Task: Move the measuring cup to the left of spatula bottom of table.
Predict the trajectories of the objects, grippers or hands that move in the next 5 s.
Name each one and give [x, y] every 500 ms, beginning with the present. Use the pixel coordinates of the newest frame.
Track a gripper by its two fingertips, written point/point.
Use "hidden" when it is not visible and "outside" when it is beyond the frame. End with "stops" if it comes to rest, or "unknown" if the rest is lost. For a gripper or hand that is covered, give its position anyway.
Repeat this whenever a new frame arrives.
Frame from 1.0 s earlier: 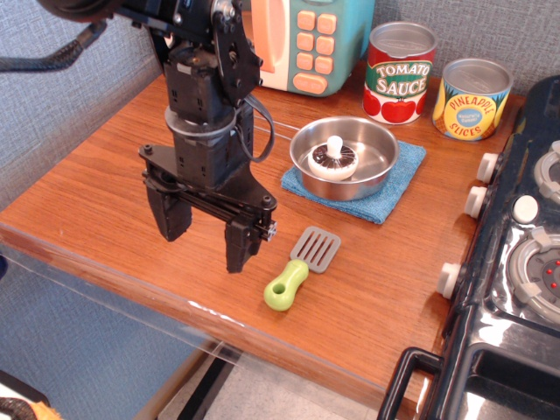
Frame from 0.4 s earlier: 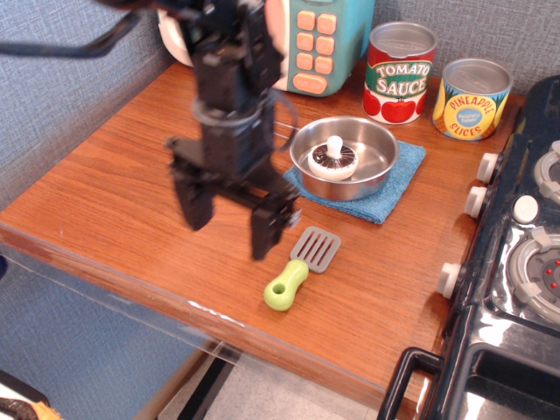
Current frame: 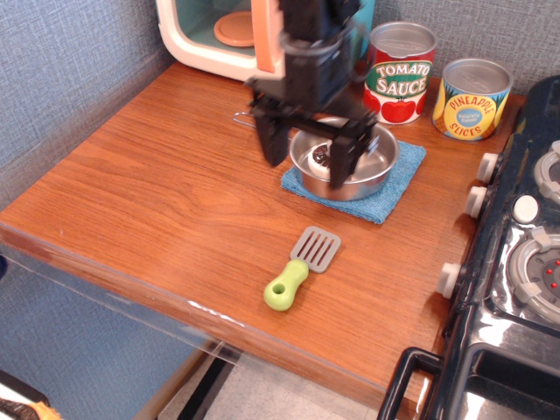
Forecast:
white toy mushroom: [333, 160] [333, 160] [333, 160] [337, 161] [342, 163] [266, 119] [190, 131] [204, 183] [218, 235] [224, 253] [224, 257]
black robot gripper: [276, 165]/[338, 186] [304, 139]/[364, 157] [300, 145]/[357, 161] [316, 151]/[353, 161] [332, 159]/[353, 165] [255, 114]/[276, 119] [178, 127]/[200, 132] [192, 179]/[213, 186] [205, 232]/[226, 240] [207, 241]/[241, 257] [201, 232]/[256, 260]

